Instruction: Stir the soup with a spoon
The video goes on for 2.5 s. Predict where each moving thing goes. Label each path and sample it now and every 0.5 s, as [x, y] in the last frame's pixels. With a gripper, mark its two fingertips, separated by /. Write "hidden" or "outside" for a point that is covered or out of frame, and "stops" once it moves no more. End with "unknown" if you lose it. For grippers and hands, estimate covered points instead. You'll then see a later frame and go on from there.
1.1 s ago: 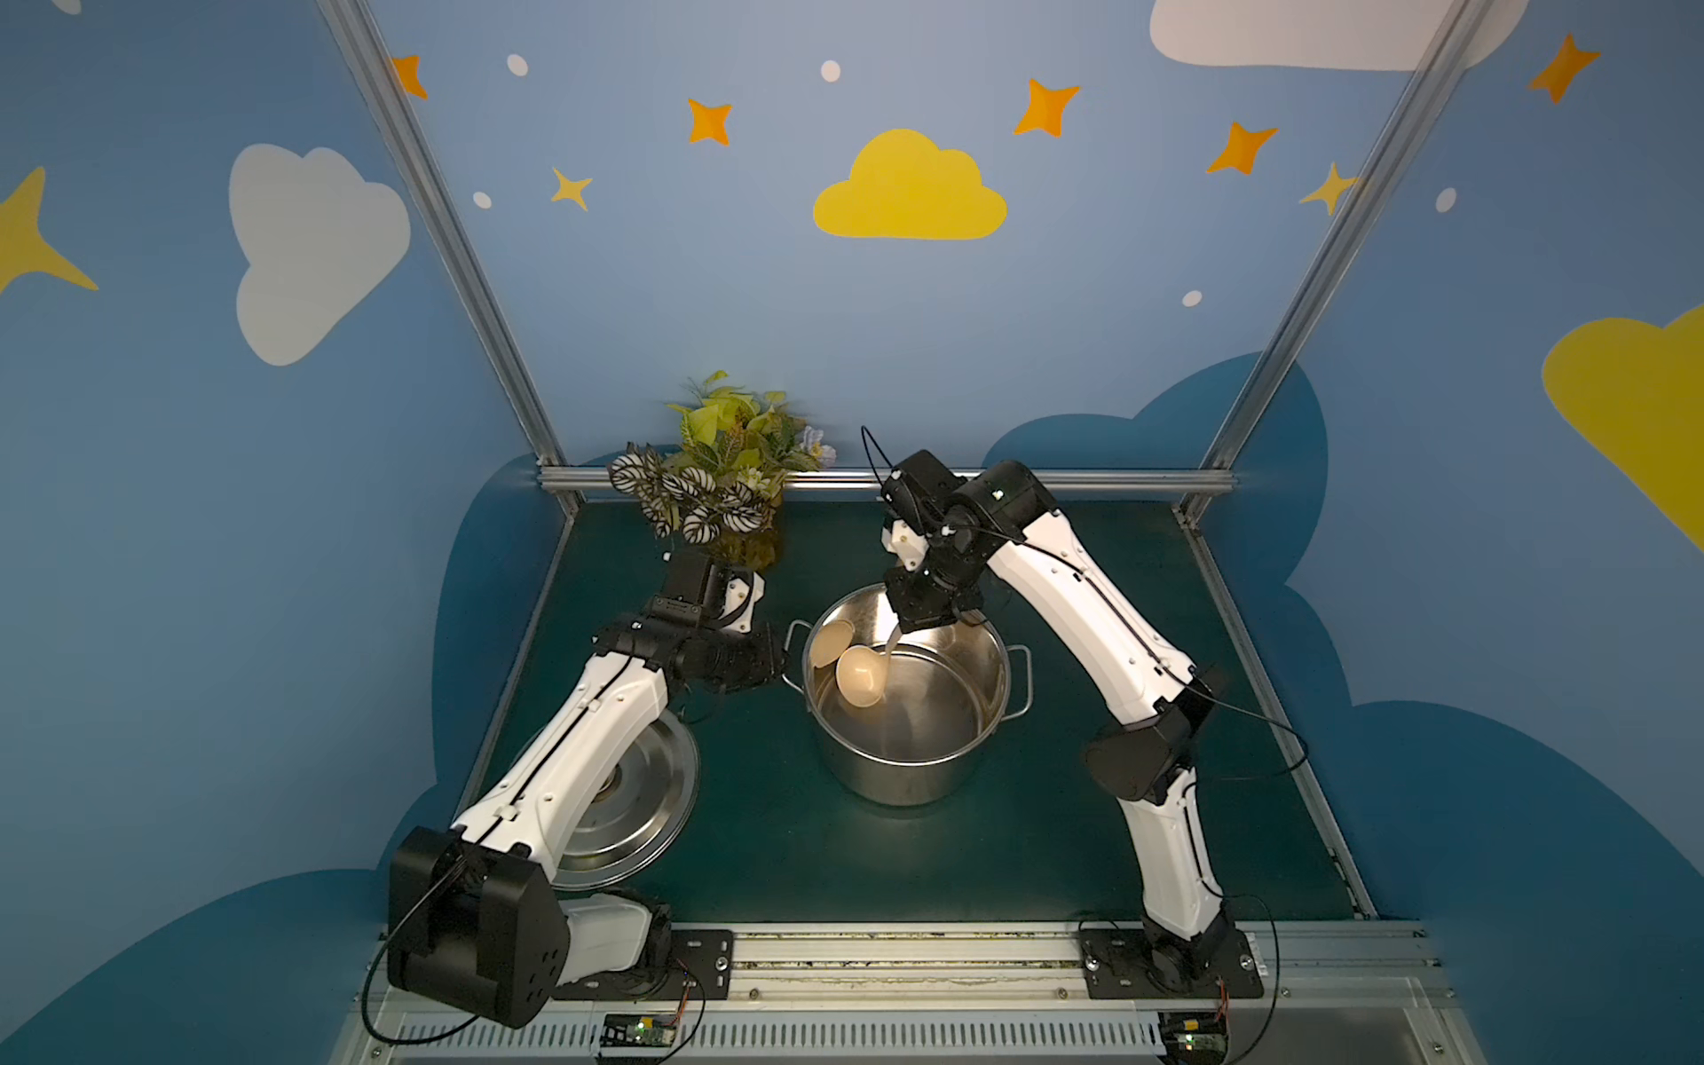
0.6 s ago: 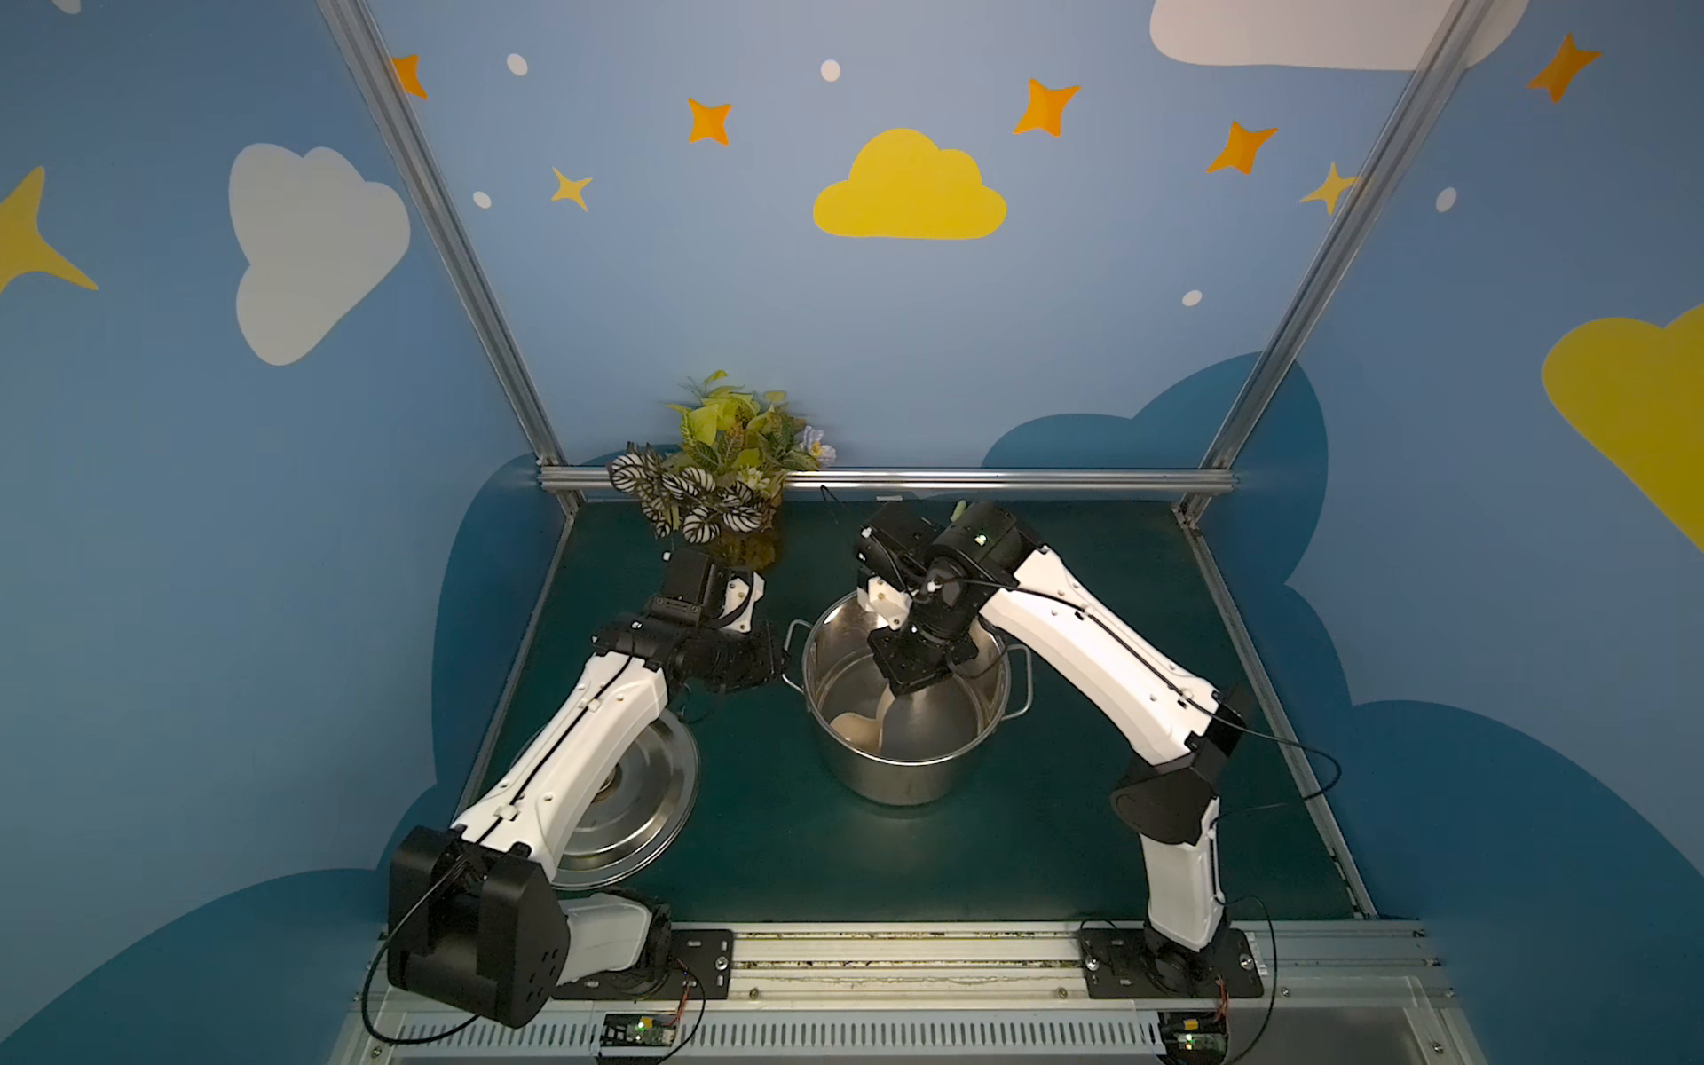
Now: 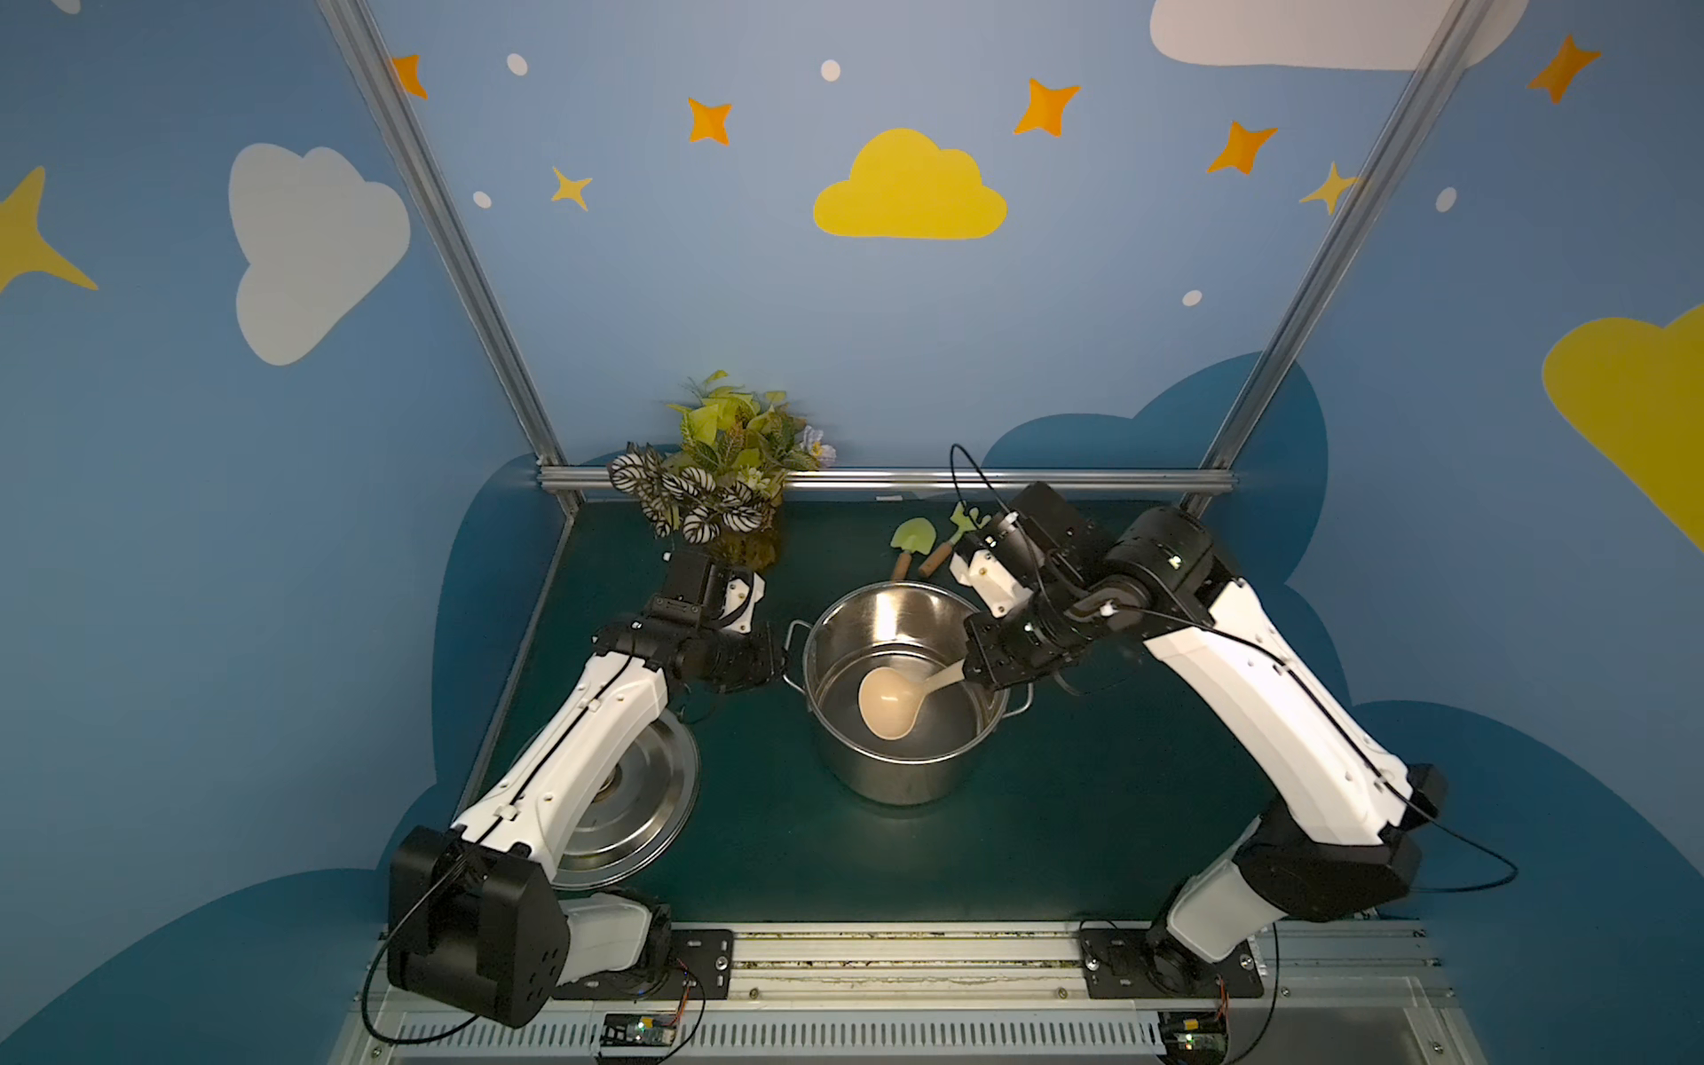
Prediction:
beige ladle: [929, 687] [1027, 591] [1083, 621] [1090, 684] [1091, 712] [1091, 719]
left gripper: [788, 666]/[788, 650] [793, 668]/[793, 652] [784, 668]/[778, 640] [774, 668]/[764, 635] [762, 674]/[750, 641] [741, 695]/[730, 664]
right gripper: [961, 663]/[967, 676] [1099, 605]/[1094, 618] [1139, 643]/[1132, 655] [1134, 710]/[1137, 741] [1143, 747]/[1161, 769] [1129, 725]/[1145, 706]

